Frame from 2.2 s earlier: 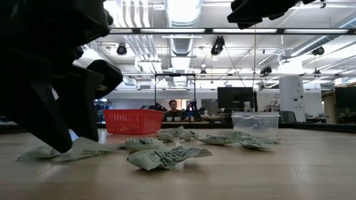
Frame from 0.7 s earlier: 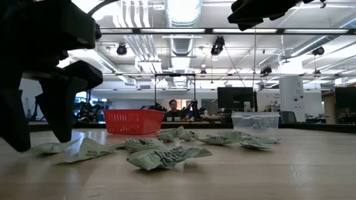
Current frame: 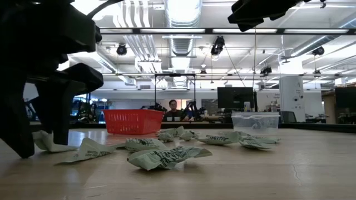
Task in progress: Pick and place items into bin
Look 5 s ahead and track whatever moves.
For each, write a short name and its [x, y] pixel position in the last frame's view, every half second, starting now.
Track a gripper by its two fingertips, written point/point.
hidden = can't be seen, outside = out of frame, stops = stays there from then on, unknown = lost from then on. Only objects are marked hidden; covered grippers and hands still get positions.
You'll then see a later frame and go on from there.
pale green paper packet: [51, 143] [56, 137] hidden hidden hidden hidden hidden hidden hidden hidden hidden
robot's left gripper: [62, 150]/[36, 157] [54, 140]/[49, 141] [116, 71]/[115, 71] [139, 69]/[139, 69] [142, 99]/[141, 101] [138, 88]/[137, 92] [129, 59]/[126, 61] [118, 64]/[114, 67] [113, 62]/[109, 64] [114, 59]/[110, 61] [114, 59]/[110, 61]
robot's right gripper: [234, 19]/[231, 21] [234, 20]/[231, 22] [238, 16]/[234, 18] [238, 16]/[234, 19] [238, 18]/[235, 20] [244, 31]/[240, 33] [229, 82]/[224, 83] [216, 114]/[209, 114] [216, 142]/[215, 139] [210, 145]/[209, 140] [211, 129]/[211, 128]

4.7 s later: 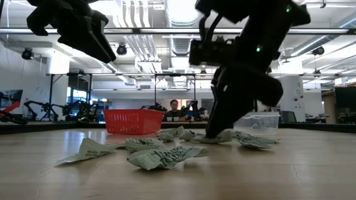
pale green paper packet: [213, 137] [213, 137] [213, 137] [214, 138] [214, 137] [215, 118] [229, 120] [243, 122] [255, 123] stops
robot's left gripper: [114, 59]/[110, 61] [114, 59]/[110, 61] [113, 59]/[109, 60] [112, 59]/[108, 60] [112, 59]/[108, 60] [113, 59]/[108, 60] [113, 60]/[109, 61] [112, 59]/[108, 61] [112, 60]/[108, 61] [111, 60]/[106, 61] [107, 65]/[102, 65]
robot's right gripper: [211, 135]/[210, 131] [213, 130]/[213, 130] [219, 138]/[216, 133] [220, 144]/[218, 139] [220, 142]/[220, 141] [219, 121]/[219, 121] [237, 87]/[237, 87] [255, 106]/[255, 106] [253, 107]/[254, 103] [242, 93]/[239, 91] [258, 111]/[248, 109]

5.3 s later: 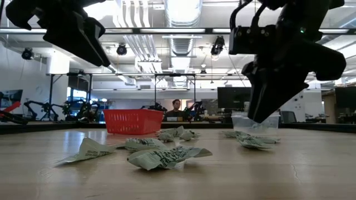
pale green paper packet: [263, 140] [263, 140] [264, 139] [263, 125] [249, 98] [246, 106] [248, 122] hidden hidden hidden [248, 122]
robot's right gripper: [258, 121]/[253, 118] [262, 141]/[257, 136] [265, 142]/[263, 141] [261, 124]/[261, 124] [245, 95]/[245, 95] [247, 103]/[247, 103] [245, 102]/[247, 100] [231, 102]/[228, 100] [237, 129]/[232, 126] [236, 138]/[232, 136] [234, 134]/[233, 134]

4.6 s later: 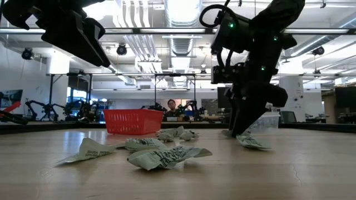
pale green paper packet: [235, 134] [234, 132] [235, 107] [242, 112] [249, 117] [251, 119] stops
robot's left gripper: [108, 65]/[102, 64] [108, 65]/[102, 64] [108, 65]/[102, 65] [108, 65]/[101, 65] [108, 65]/[102, 65] [107, 66]/[101, 66] [107, 67]/[99, 65] [130, 88]/[115, 91] [153, 123]/[140, 130] [146, 139]/[136, 143] [141, 147]/[130, 153]
robot's right gripper: [236, 138]/[233, 136] [233, 134]/[233, 134] [232, 108]/[232, 108] [252, 99]/[252, 99] [252, 106]/[252, 105] [238, 89]/[234, 90] [250, 108]/[242, 109] [252, 105]/[244, 106] [255, 106]/[248, 107] [257, 106]/[249, 107] [257, 107]/[250, 108]

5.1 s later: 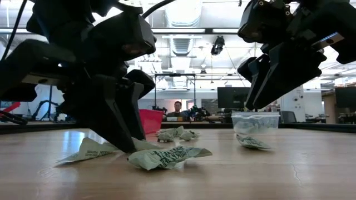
pale green paper packet: [141, 146] [152, 123] [149, 79] hidden hidden hidden hidden hidden hidden hidden hidden
pale green paper packet: [89, 151] [89, 151] [89, 151] [89, 151] [89, 151] [89, 151] [89, 151] [89, 151] [87, 151] [84, 151] [81, 152]
robot's left gripper: [140, 148]/[131, 152] [148, 127]/[147, 127] [148, 80]/[148, 81] [142, 82]/[143, 82] [142, 94]/[142, 95] [145, 89]/[145, 93] [141, 84]/[136, 84] [143, 102]/[134, 103] [141, 134]/[132, 137] [134, 144]/[122, 146] [132, 147]/[121, 151]
robot's right gripper: [257, 108]/[251, 109] [257, 109]/[252, 110] [257, 110]/[252, 110] [257, 109]/[252, 110] [256, 108]/[251, 109] [253, 108]/[249, 108] [252, 108]/[248, 108] [250, 105]/[246, 106] [251, 107]/[247, 107] stops

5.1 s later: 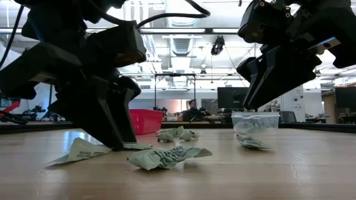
pale green paper packet: [128, 146] [128, 140] [136, 110] [139, 72] [139, 91] hidden hidden hidden hidden hidden hidden
robot's left gripper: [132, 146]/[122, 151] [128, 148]/[126, 149] [137, 110]/[137, 110] [140, 71]/[140, 71] [139, 89]/[140, 90] [139, 93]/[140, 96] [136, 79]/[134, 81] [131, 66]/[128, 68] [131, 65]/[128, 66] [127, 63]/[124, 64] [127, 63]/[124, 64]
robot's right gripper: [251, 108]/[248, 108] [251, 108]/[248, 108] [252, 108]/[248, 108] [249, 106]/[246, 106] [251, 108]/[247, 108] [251, 109]/[247, 109] [258, 106]/[253, 107] [249, 106]/[233, 108] [250, 134]/[231, 131] [253, 148]/[237, 142] [258, 151]/[243, 145]

